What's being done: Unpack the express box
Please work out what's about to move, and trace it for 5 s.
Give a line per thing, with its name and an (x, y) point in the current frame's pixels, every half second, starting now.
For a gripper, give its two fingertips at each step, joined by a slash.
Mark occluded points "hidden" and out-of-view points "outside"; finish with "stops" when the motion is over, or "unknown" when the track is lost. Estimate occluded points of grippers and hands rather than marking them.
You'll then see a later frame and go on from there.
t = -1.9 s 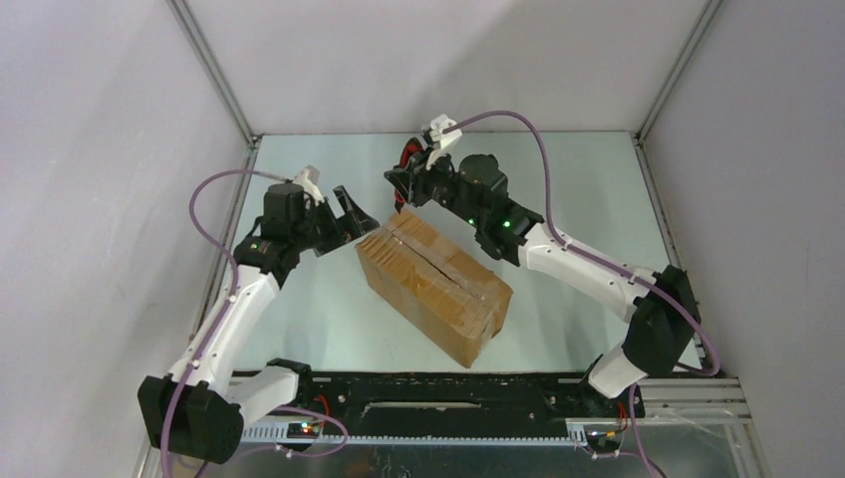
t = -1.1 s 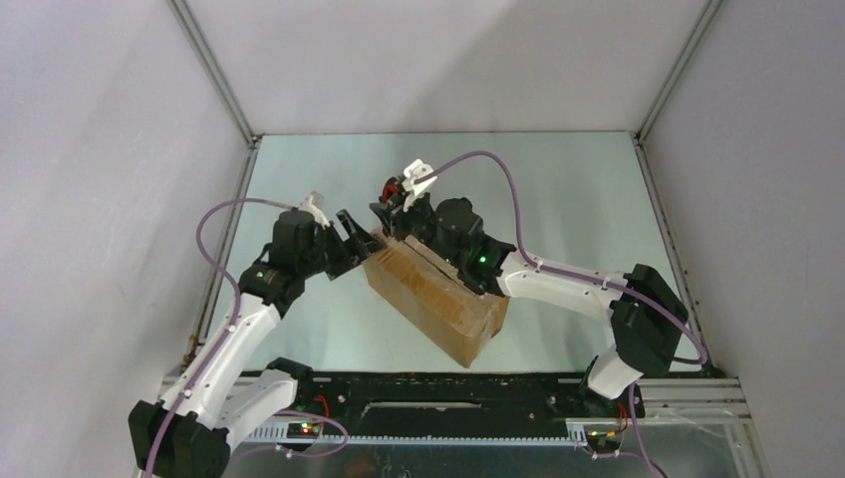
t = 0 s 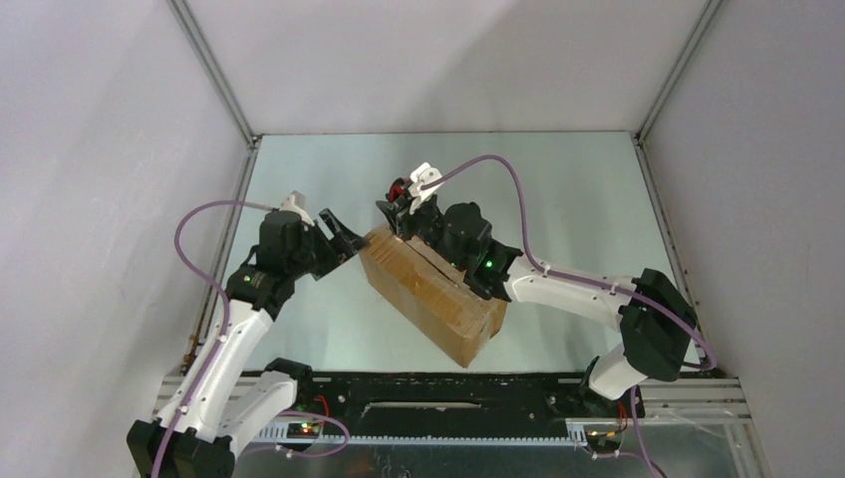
taped cardboard box: (433, 293) (429, 295) (427, 297) (424, 299) (424, 300) (424, 300) (426, 298) (427, 300) (429, 310) stops
red and black utility knife: (397, 205) (397, 211) (399, 220) (401, 229) (401, 231) (401, 231) (408, 229) (408, 229) (409, 239) (409, 248) (408, 251)
robot's left gripper: (343, 257)/(365, 242) (351, 248)/(359, 241) (352, 245)/(356, 240) (349, 243)/(352, 240) (338, 253)/(358, 236) (361, 266)/(382, 249) (376, 270)/(381, 254) (368, 264)/(375, 246) (345, 261)/(366, 234) (300, 267)/(328, 235) (335, 277)/(365, 248)
robot's right gripper: (379, 199)/(386, 193) (380, 204)/(387, 199) (381, 212)/(388, 206) (386, 222)/(393, 216) (387, 224)/(394, 218) (387, 224)/(394, 218) (392, 221)/(399, 215) (392, 222)/(399, 217) (391, 234)/(398, 228) (390, 246)/(396, 239) (387, 250)/(393, 243)

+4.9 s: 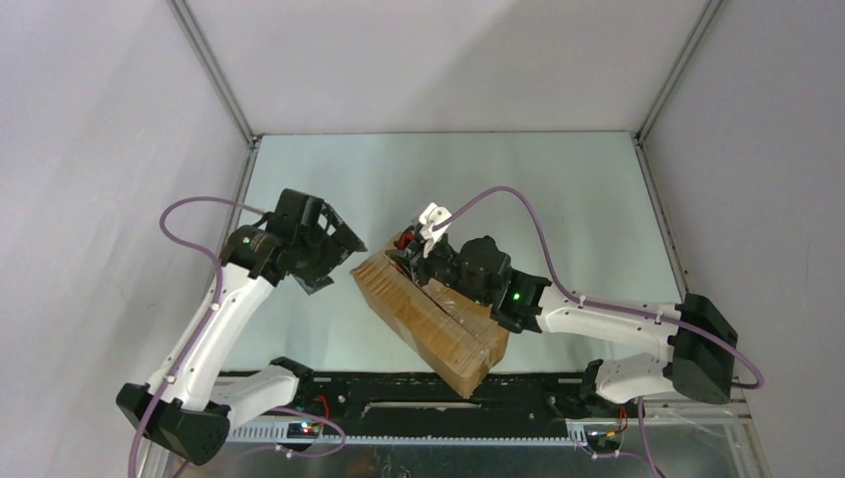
red and black utility knife: (408, 251) (407, 252) (408, 254) (418, 255) (430, 262) (439, 267) (450, 273) (463, 279) (475, 283) (479, 286) (470, 285)
robot's left gripper: (333, 278)/(363, 249) (354, 270)/(386, 242) (359, 277)/(391, 249) (365, 281)/(394, 251) stops
robot's right gripper: (387, 250)/(393, 243) (387, 250)/(393, 243) (389, 250)/(395, 242) (399, 251)/(405, 244) (410, 260)/(417, 253) (419, 264)/(426, 257) (429, 270)/(436, 264) (443, 277)/(449, 271) (453, 281)/(460, 275) (464, 287)/(470, 281) (480, 292)/(486, 286)

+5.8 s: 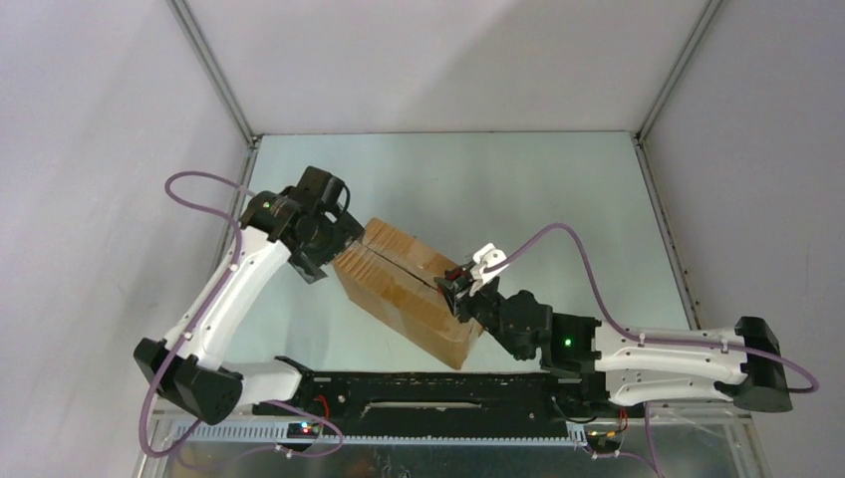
red and black utility knife: (454, 283) (452, 279) (449, 279) (450, 280) (451, 278) (455, 277) (457, 278) (454, 283) (469, 282) (472, 282) (460, 280)
robot's left gripper: (326, 272)/(357, 242) (367, 288)/(397, 257) (370, 289)/(397, 257) (364, 287)/(388, 259) (364, 284)/(385, 259) (364, 283)/(384, 259) (363, 283)/(382, 259) (360, 282)/(378, 258) (351, 268)/(359, 256) (331, 274)/(359, 244) (358, 283)/(393, 261)
robot's right gripper: (437, 276)/(445, 270) (432, 273)/(440, 267) (432, 276)/(440, 270) (432, 277)/(439, 271) (431, 278)/(439, 272) (440, 276)/(447, 269) (441, 282)/(449, 276) (441, 286)/(449, 280) (456, 285)/(464, 279) (458, 286)/(466, 280) (452, 282)/(459, 276)

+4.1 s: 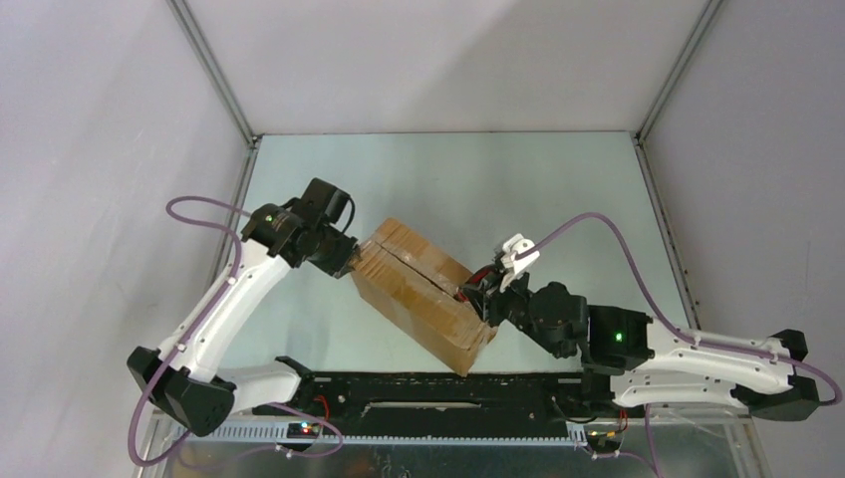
taped cardboard box: (424, 294) (424, 294) (419, 287) (404, 277) (392, 273) (388, 270) (382, 261) (378, 255) (377, 255) (375, 252) (389, 246)
red and black utility knife: (475, 281) (470, 282) (456, 279) (437, 266) (425, 260) (419, 257) (406, 245) hidden hidden hidden hidden
robot's left gripper: (350, 266)/(356, 258) (333, 277)/(364, 246) (365, 285)/(402, 267) (380, 294)/(415, 298) (380, 303)/(419, 305) (352, 293)/(388, 284) (351, 276)/(387, 272) (365, 301)/(403, 297) (379, 302)/(414, 299) (373, 302)/(408, 291) (368, 304)/(398, 289)
robot's right gripper: (462, 284)/(470, 278) (456, 285)/(463, 280) (446, 279)/(454, 273) (426, 264)/(434, 259) (413, 259)/(422, 255) (411, 256)/(420, 252) (402, 243)/(411, 240) (392, 239)/(401, 236) stops

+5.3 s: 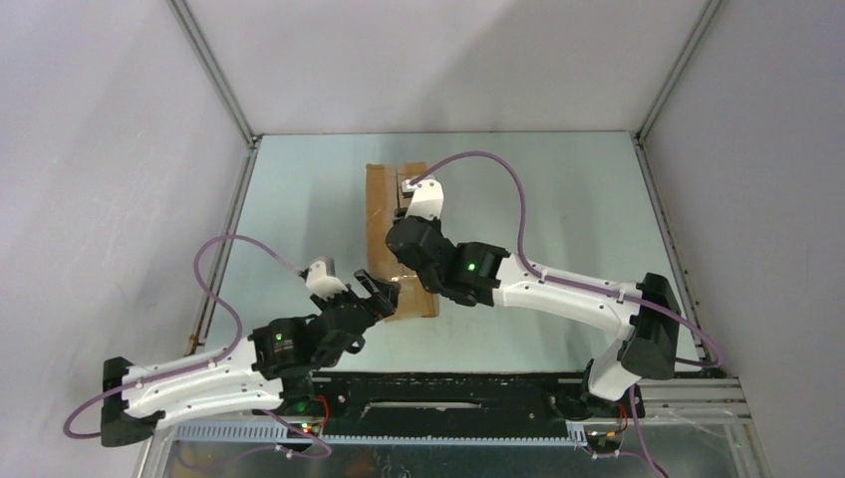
taped cardboard box: (401, 242) (400, 243) (399, 243) (397, 243) (396, 243) (394, 244) (393, 244) (391, 244) (382, 240) stops
robot's right gripper: (400, 232)/(409, 230) (397, 235)/(406, 233) (397, 236)/(406, 235) (396, 236)/(405, 235) (393, 239)/(402, 238) (395, 239)/(404, 238) (394, 241)/(403, 239) (396, 238)/(405, 236) (396, 270)/(403, 268) (403, 270)/(410, 267) (396, 254)/(419, 246)

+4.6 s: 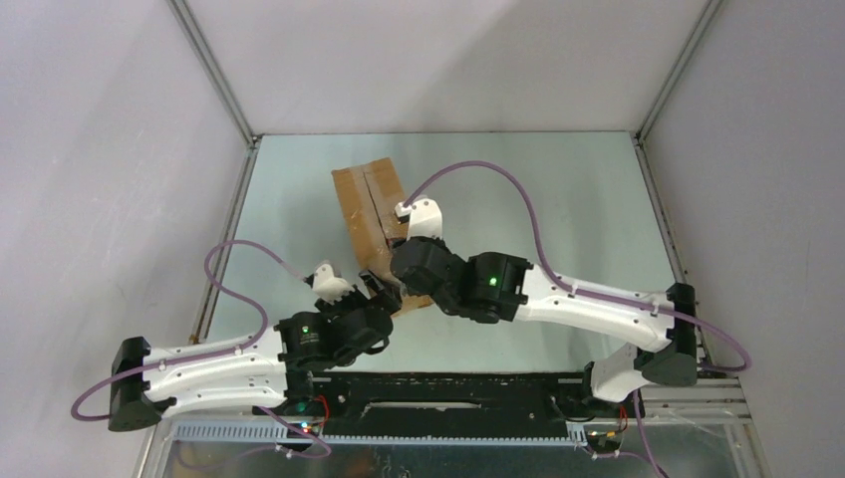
red and black utility knife: hidden (440, 347) (440, 347) (440, 347) (440, 347) (440, 347) (451, 317) (458, 294) (457, 286) (452, 281) (447, 285)
robot's left gripper: (365, 301)/(395, 283) (363, 301)/(394, 284) (349, 307)/(382, 291) (355, 314)/(390, 311) (395, 340)/(431, 353) (421, 347)/(444, 362) (435, 339)/(438, 341) (446, 309)/(453, 314) (433, 299)/(452, 312) (435, 307)/(451, 325) (443, 312)/(451, 326)
robot's right gripper: (401, 266)/(419, 259) (399, 260)/(426, 250) (435, 324)/(465, 316) (429, 338)/(455, 336) (454, 311)/(480, 314) (479, 305)/(504, 310) (469, 305)/(494, 309) (445, 299)/(463, 298) (453, 283)/(458, 283) (444, 282)/(447, 279) (436, 289)/(439, 284)

